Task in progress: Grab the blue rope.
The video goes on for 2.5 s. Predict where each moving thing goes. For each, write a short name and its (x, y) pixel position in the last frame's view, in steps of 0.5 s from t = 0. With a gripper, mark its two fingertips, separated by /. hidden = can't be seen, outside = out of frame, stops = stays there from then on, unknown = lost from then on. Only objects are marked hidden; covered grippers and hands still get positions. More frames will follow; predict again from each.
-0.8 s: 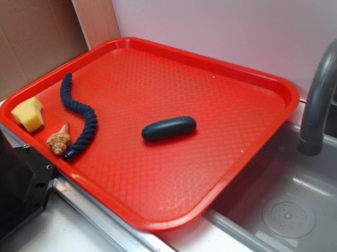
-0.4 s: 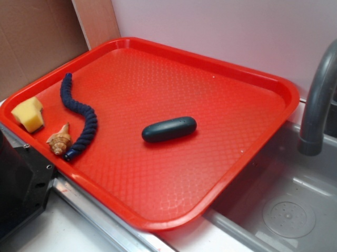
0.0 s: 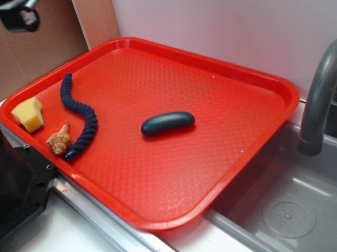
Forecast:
blue rope: (84, 112) (84, 112) (84, 112) (82, 107) (79, 99) (77, 92)
robot's right gripper: outside/(37, 32) (36, 57)/(73, 54) (54, 92)/(88, 92) (68, 102)/(95, 104) (75, 100)/(88, 103) (78, 56)/(88, 60)

